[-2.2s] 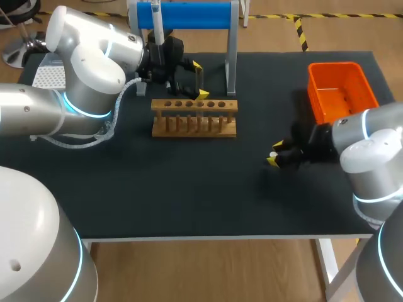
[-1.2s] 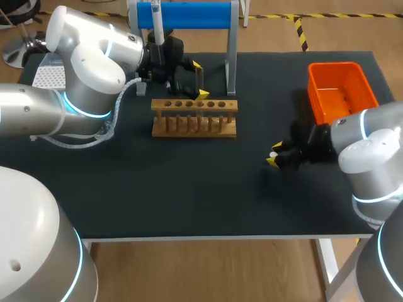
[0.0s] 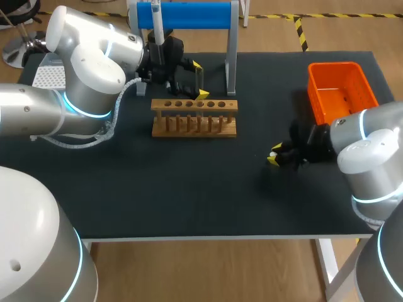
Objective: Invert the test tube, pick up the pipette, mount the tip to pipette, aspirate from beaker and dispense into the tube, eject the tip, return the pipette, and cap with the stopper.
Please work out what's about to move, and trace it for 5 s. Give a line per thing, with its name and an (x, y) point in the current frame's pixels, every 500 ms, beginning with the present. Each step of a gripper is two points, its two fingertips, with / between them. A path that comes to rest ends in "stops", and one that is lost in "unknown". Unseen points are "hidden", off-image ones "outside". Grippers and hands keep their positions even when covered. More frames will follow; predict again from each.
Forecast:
small white stopper: (273, 155) (273, 155) (269, 145) (276, 118) (278, 95) (264, 86) (237, 73) (216, 64) (204, 60) (202, 62) (201, 63)
robot's right gripper: (267, 160)/(271, 153) (269, 160)/(271, 155) (265, 149)/(267, 145) (267, 106)/(268, 101) (279, 100)/(280, 96) (270, 96)/(270, 92) (232, 76)/(233, 71) (211, 66)/(211, 62) (202, 64)/(202, 60) (200, 68)/(201, 64) (199, 65)/(199, 61)

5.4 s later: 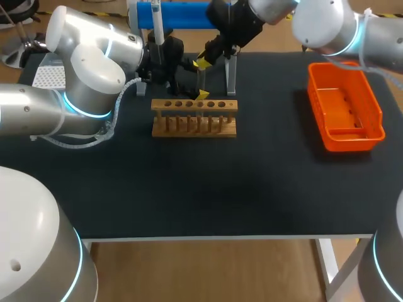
robot's right gripper: (197, 67)/(198, 63) (197, 71)/(197, 67) (197, 72)/(198, 68) (200, 75)/(200, 68) (212, 70)/(212, 50) (219, 67)/(214, 50) (205, 57)/(204, 56) (197, 60)/(197, 60) (195, 65)/(195, 65) (195, 68)/(195, 67) (194, 70)/(194, 70)

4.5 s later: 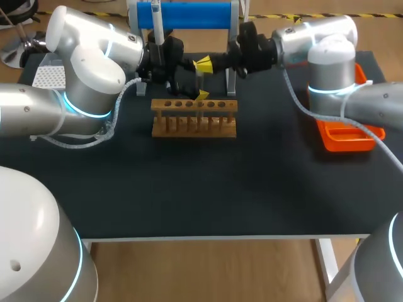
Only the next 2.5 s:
robot's right gripper: (195, 68)/(195, 67) (194, 70)/(194, 70) (196, 58)/(196, 58) (227, 55)/(224, 39) (265, 76)/(266, 53) (269, 81)/(273, 57)

